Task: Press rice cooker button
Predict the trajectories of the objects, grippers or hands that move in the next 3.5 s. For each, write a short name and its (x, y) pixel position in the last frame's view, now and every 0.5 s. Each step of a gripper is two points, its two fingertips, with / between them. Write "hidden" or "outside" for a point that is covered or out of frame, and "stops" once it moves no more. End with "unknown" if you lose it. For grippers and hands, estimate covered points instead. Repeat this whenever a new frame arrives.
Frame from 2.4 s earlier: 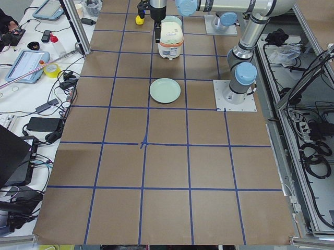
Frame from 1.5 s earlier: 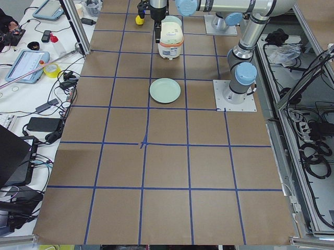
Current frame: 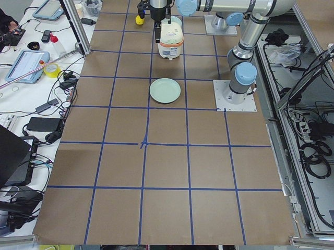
right gripper: (170, 24)/(170, 23) (171, 24)/(171, 23) (168, 21)/(168, 20) (166, 18)/(166, 17) outside outside outside outside

